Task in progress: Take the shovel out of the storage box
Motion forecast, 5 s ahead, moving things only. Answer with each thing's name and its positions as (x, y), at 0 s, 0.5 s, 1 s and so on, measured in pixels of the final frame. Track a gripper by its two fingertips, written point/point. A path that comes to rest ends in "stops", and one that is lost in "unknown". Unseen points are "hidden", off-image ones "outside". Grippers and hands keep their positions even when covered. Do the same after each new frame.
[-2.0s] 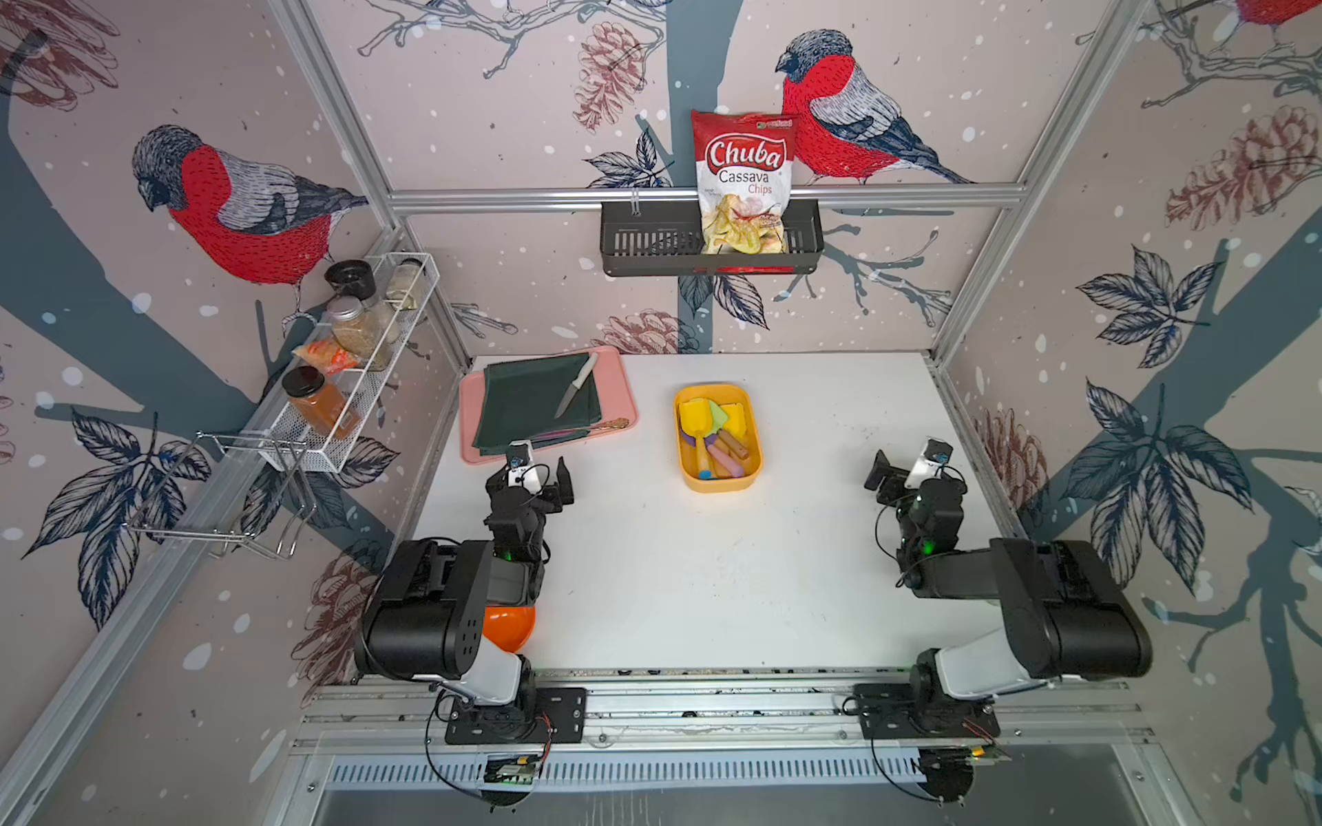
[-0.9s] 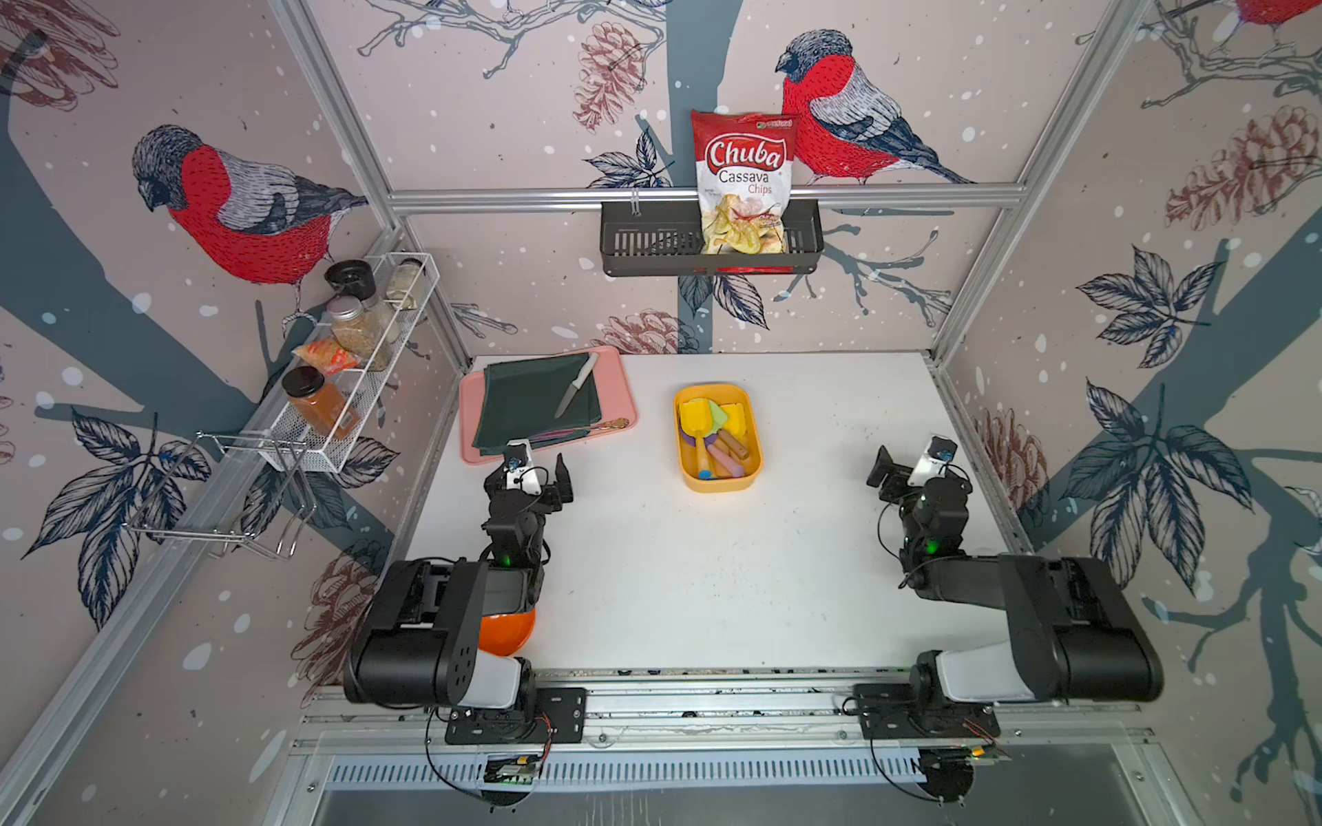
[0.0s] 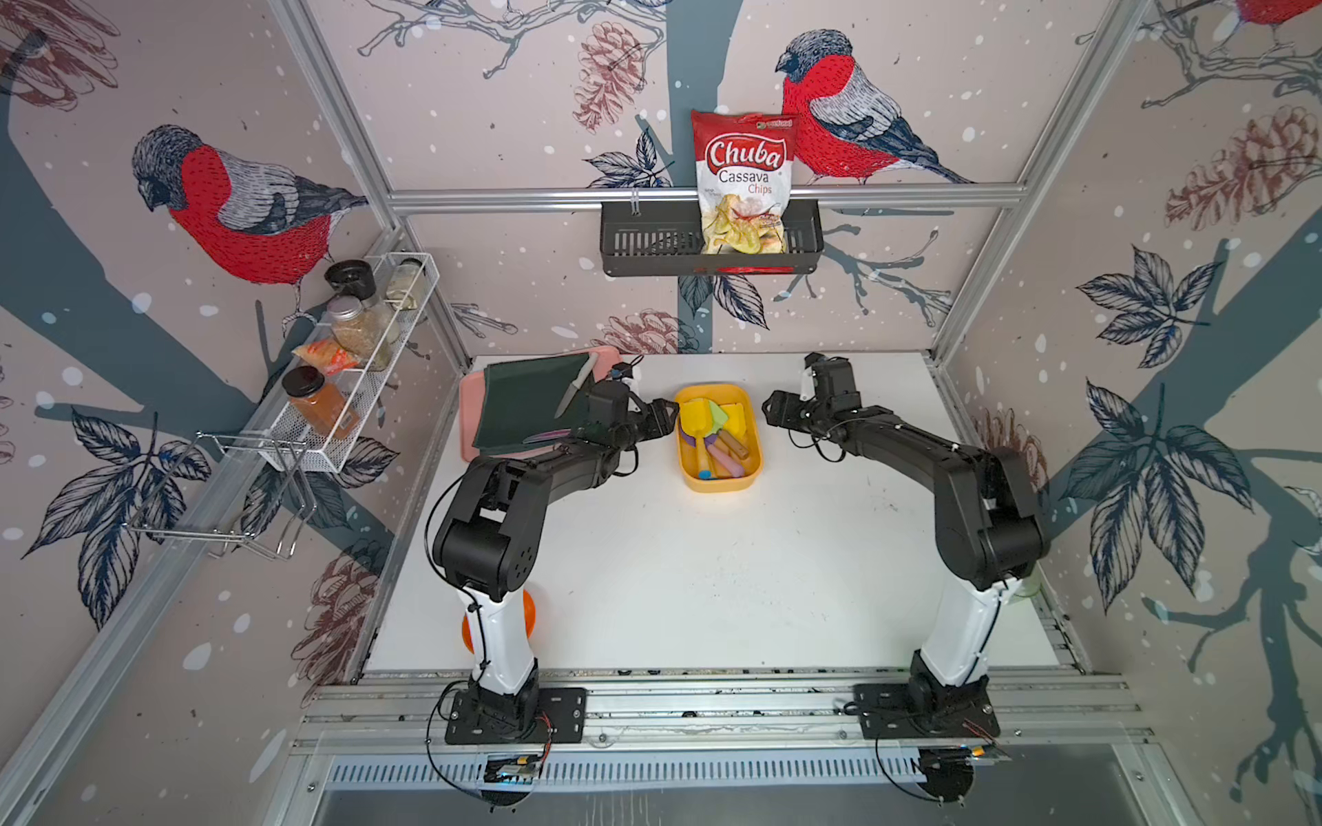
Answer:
yellow storage box: (717, 436) (717, 436) (698, 459) (679, 483) stops
yellow square shovel with blue tip: (698, 434) (698, 434) (679, 456) (661, 479) (657, 488) (657, 489) (657, 489) (659, 489) (662, 476) (677, 431) (693, 399)
green shovel with wooden handle: (725, 430) (725, 430) (708, 451) (691, 473) (686, 482) stops
purple shovel with pink handle: (715, 448) (715, 448) (694, 473) (673, 499) stops
yellow shovel with wooden handle: (731, 434) (731, 434) (711, 458) (692, 482) stops
robot's left gripper: (655, 411)/(678, 406) (677, 430)/(685, 428) (666, 444)/(669, 444) (636, 480)/(638, 479) (629, 478)/(638, 475) (642, 469)/(663, 468) (649, 496)/(668, 496) (648, 503)/(665, 504) (658, 495)/(667, 495) (683, 446)/(690, 444) (709, 402)/(709, 401)
robot's right gripper: (763, 406)/(795, 413) (743, 424)/(760, 426) (724, 452)/(736, 451) (697, 476)/(712, 474) (696, 474)/(717, 471) (726, 463)/(749, 463) (738, 472)/(761, 472) (747, 466)/(769, 467) (746, 465)/(767, 467) (754, 455)/(779, 458) (728, 447)/(733, 442)

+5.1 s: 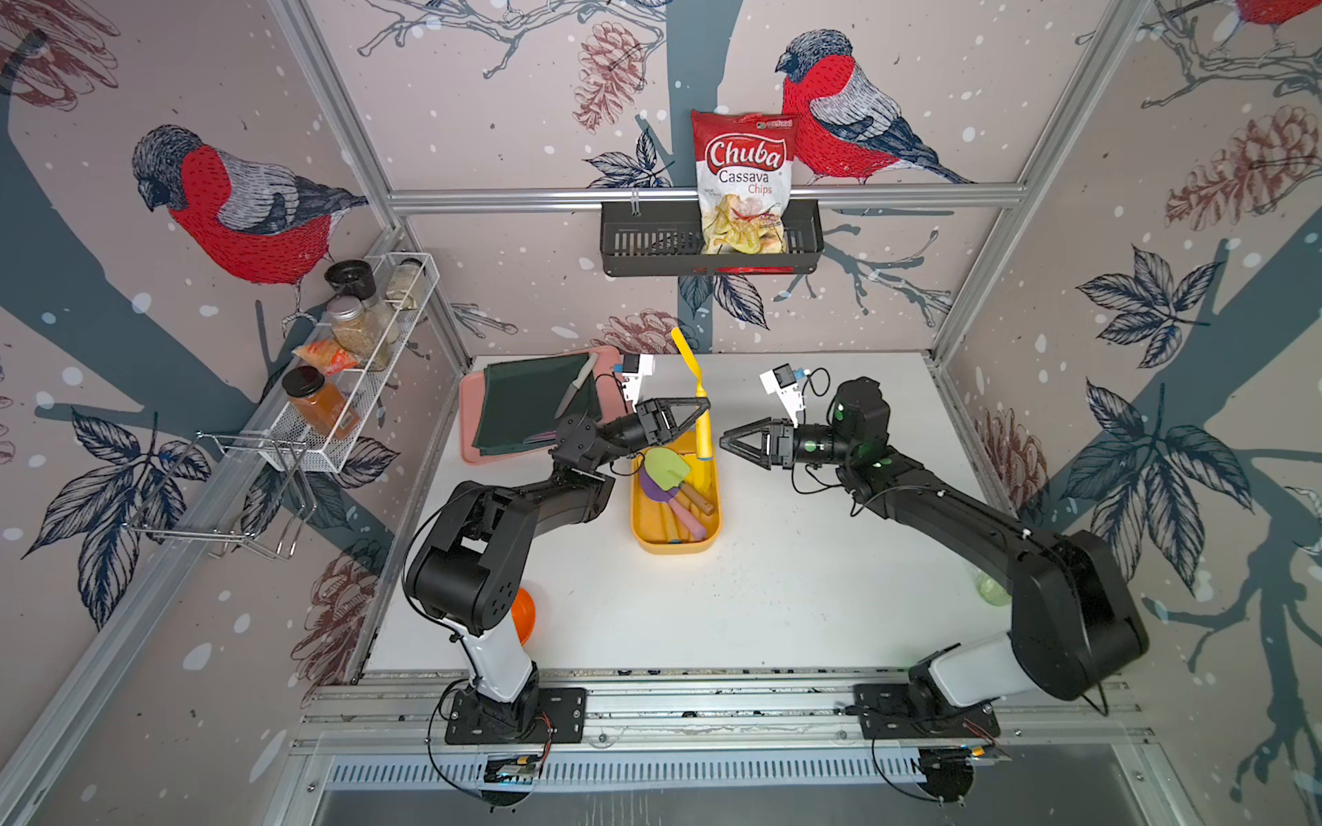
yellow square shovel with blue tip: (696, 392) (699, 395) (710, 405) (733, 428) (756, 450) (756, 464) stops
robot's left gripper: (708, 403)/(708, 402) (711, 405)/(711, 405) (713, 409)/(713, 409) (682, 397)/(703, 391) (642, 439)/(681, 430) (637, 466)/(677, 457) (639, 470)/(679, 462) (647, 483)/(685, 475) (666, 497)/(700, 490) (683, 490)/(708, 484) (683, 496)/(703, 492)
robot's right gripper: (722, 442)/(725, 436) (696, 437)/(698, 434) (693, 439)/(693, 438) (720, 422)/(727, 423) (757, 480)/(769, 479) (755, 495)/(767, 494) (749, 497)/(769, 496) (746, 486)/(773, 484) (756, 472)/(784, 471) (765, 461)/(791, 462) (788, 470)/(814, 472)

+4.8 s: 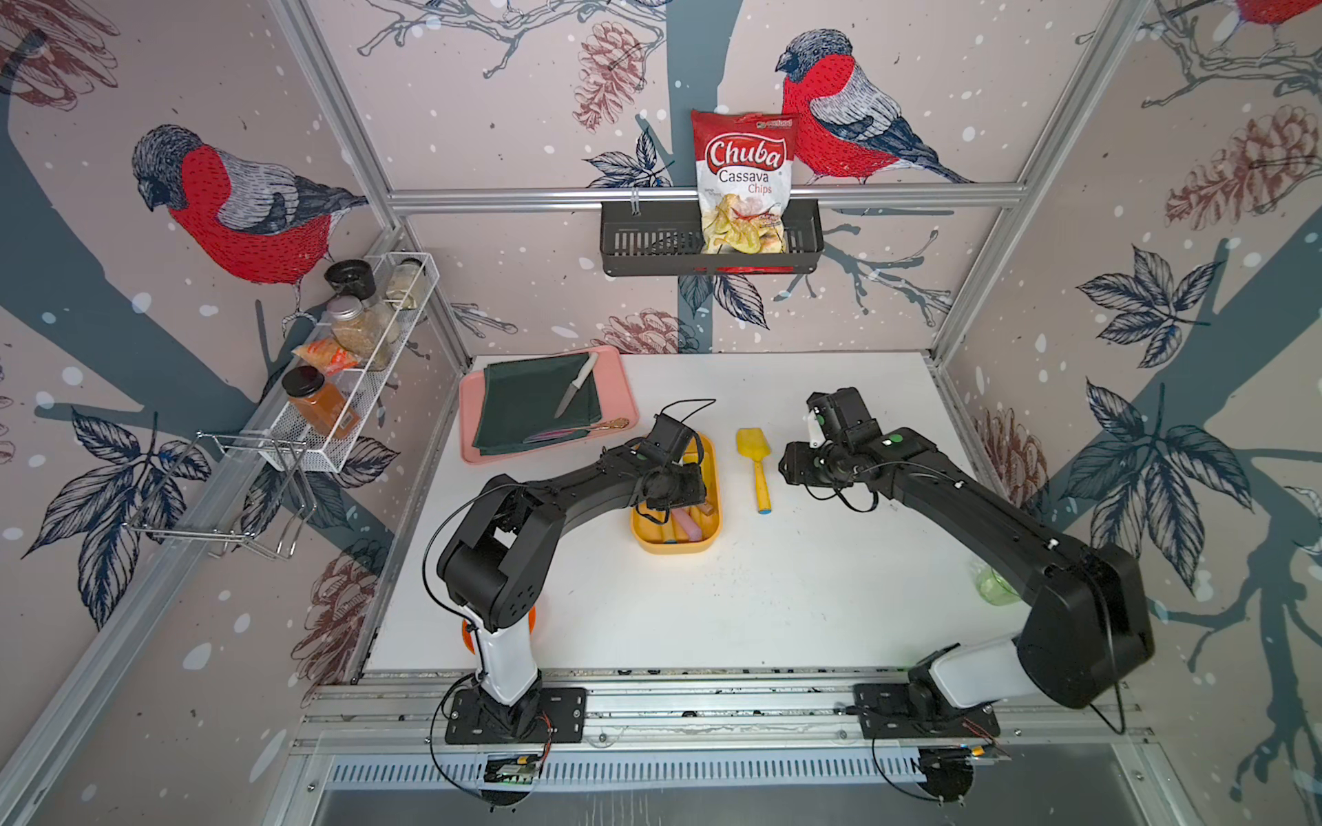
green shovel with wooden handle: (678, 481) (681, 478) (683, 470) (681, 454) (673, 439) (670, 434) (671, 425) (671, 425) (680, 405) stops
purple shovel with pink handle: (671, 504) (670, 498) (669, 486) (669, 478) (669, 475) (669, 475) (666, 475) (655, 471) stops
robot's left gripper: (683, 497)/(706, 492) (683, 497)/(702, 494) (688, 497)/(699, 495) (682, 482)/(693, 478) (673, 466)/(683, 462) (667, 462)/(678, 459) (672, 463)/(681, 460) (674, 467)/(682, 466) (688, 431)/(692, 433) stops
robot's right gripper: (780, 467)/(806, 469) (793, 474)/(818, 477) (788, 476)/(812, 479) (741, 461)/(760, 464) (711, 448)/(726, 451) (721, 453)/(738, 455) (715, 451)/(731, 454) (696, 424)/(713, 427) (717, 440)/(726, 438) (694, 446)/(694, 437) (686, 450)/(684, 443)

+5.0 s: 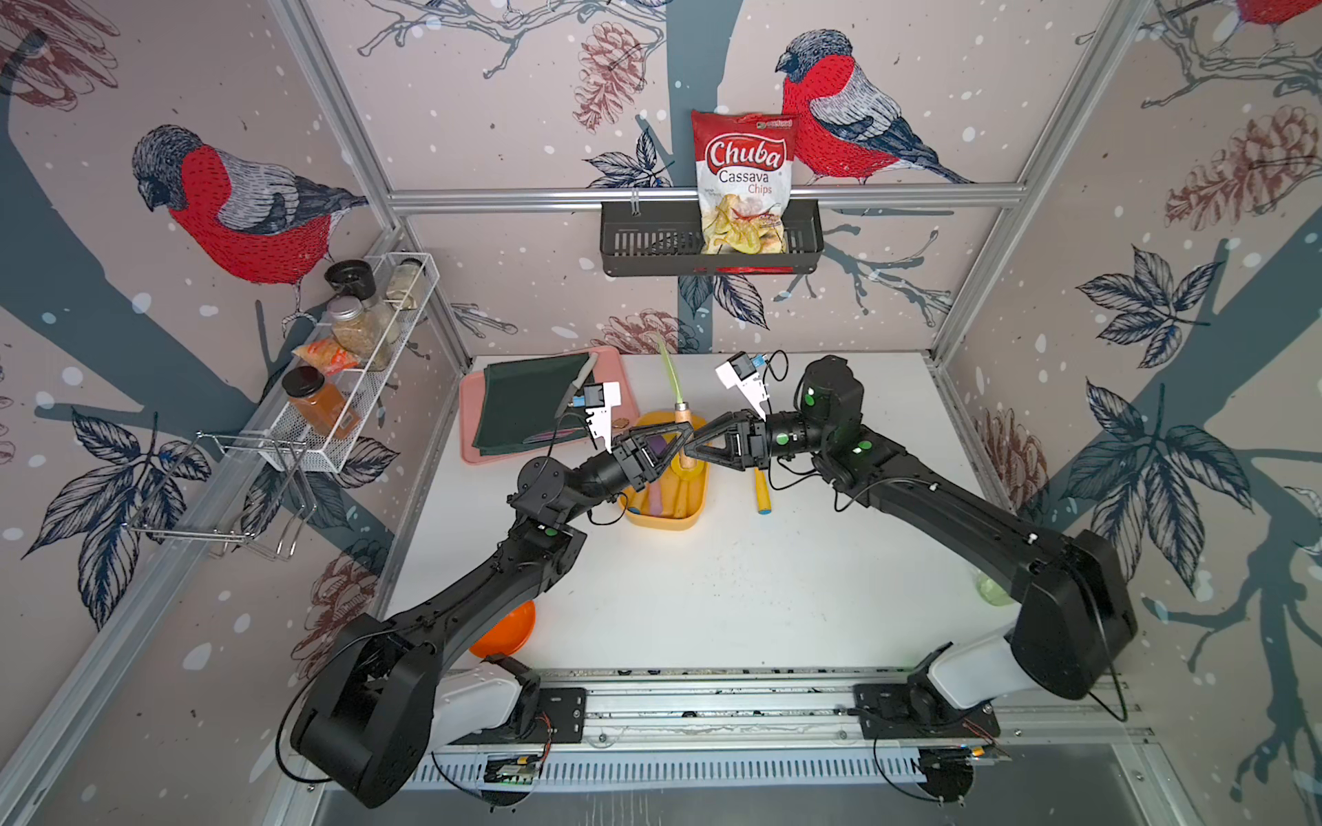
green shovel with wooden handle: (678, 403) (678, 403) (700, 390) (797, 444) (799, 469) stops
robot's left gripper: (688, 424)/(690, 426) (687, 424)/(689, 426) (672, 427)/(691, 430) (636, 446)/(676, 439) (637, 460)/(677, 454) (641, 468)/(681, 463) (643, 476)/(682, 470) (644, 479)/(684, 474) (647, 484)/(682, 482) (651, 484)/(678, 484) (655, 486)/(665, 486)
robot's right gripper: (686, 450)/(684, 443) (681, 451)/(680, 448) (702, 439)/(703, 436) (795, 485)/(807, 485) (804, 513)/(817, 512) (805, 509)/(817, 509) (803, 504)/(819, 505) (798, 496)/(829, 497) (796, 463)/(845, 467) stops

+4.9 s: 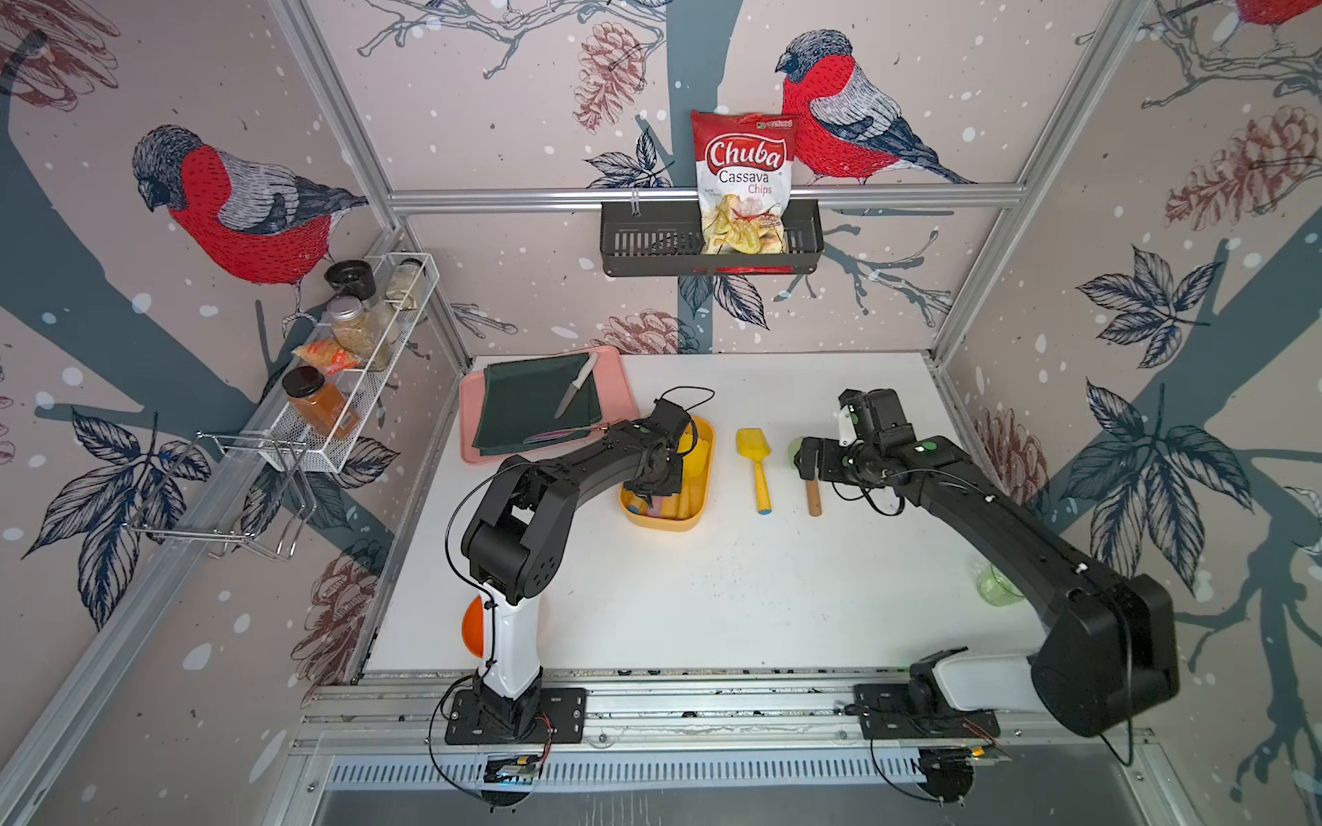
purple shovel with pink handle: (665, 469) (667, 454) (675, 435) (685, 397) (682, 390) (680, 390) (736, 387) (844, 439) (870, 472) stops
robot's left gripper: (655, 485)/(665, 486) (656, 472)/(666, 472) (670, 461)/(680, 459) (696, 408)/(700, 407) (690, 410)/(692, 410) (687, 412)/(689, 413) (659, 416)/(683, 408) (644, 443)/(681, 433) (646, 450)/(684, 445) (646, 456)/(685, 453) (650, 458)/(688, 455)
robot's right gripper: (796, 460)/(844, 465) (792, 461)/(839, 466) (769, 465)/(808, 469) (728, 442)/(736, 440) (685, 447)/(686, 442) (678, 446)/(678, 444) (712, 431)/(719, 431) (859, 485)/(873, 487) (868, 508)/(882, 508) stops

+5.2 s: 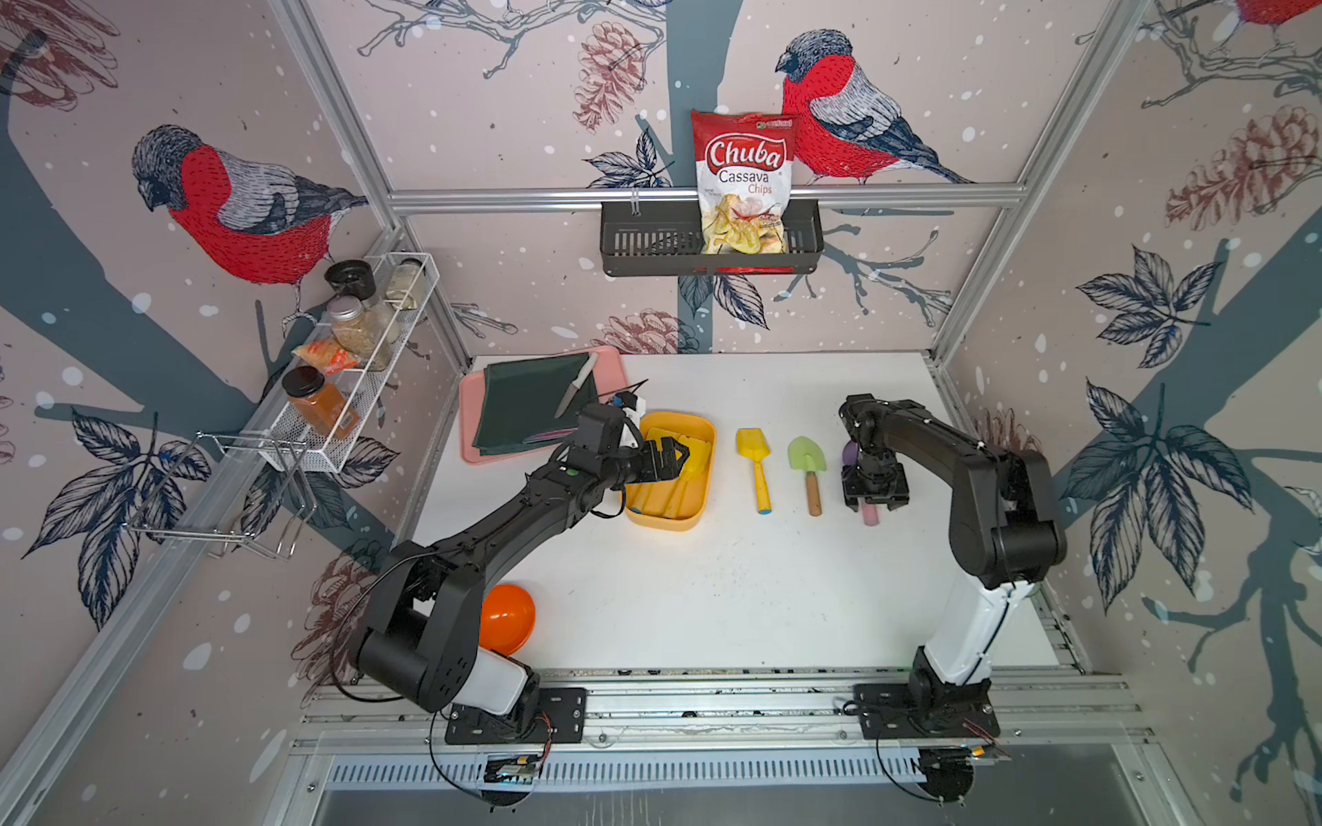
yellow pointed shovel with blue tip: (657, 467) (657, 467) (657, 467) (656, 465) (655, 457) (665, 431) (670, 400) (668, 391) (667, 394) (715, 421) (764, 545)
robot's left gripper: (648, 456)/(687, 452) (651, 475)/(684, 477) (637, 483)/(662, 486) (650, 481)/(657, 482) (652, 471)/(661, 471) (671, 431)/(678, 428) (682, 395)/(683, 392) (679, 398)/(678, 396) (679, 401)/(678, 399) (656, 425)/(677, 406) (632, 453)/(670, 439)
robot's right gripper: (855, 509)/(887, 508) (852, 483)/(887, 484) (845, 480)/(879, 482) (835, 482)/(868, 484) (823, 471)/(855, 473) (773, 444)/(796, 446) (710, 432)/(716, 431) (675, 427)/(678, 426) (671, 433)/(673, 433) (713, 459)/(721, 459) (775, 596)/(789, 594)

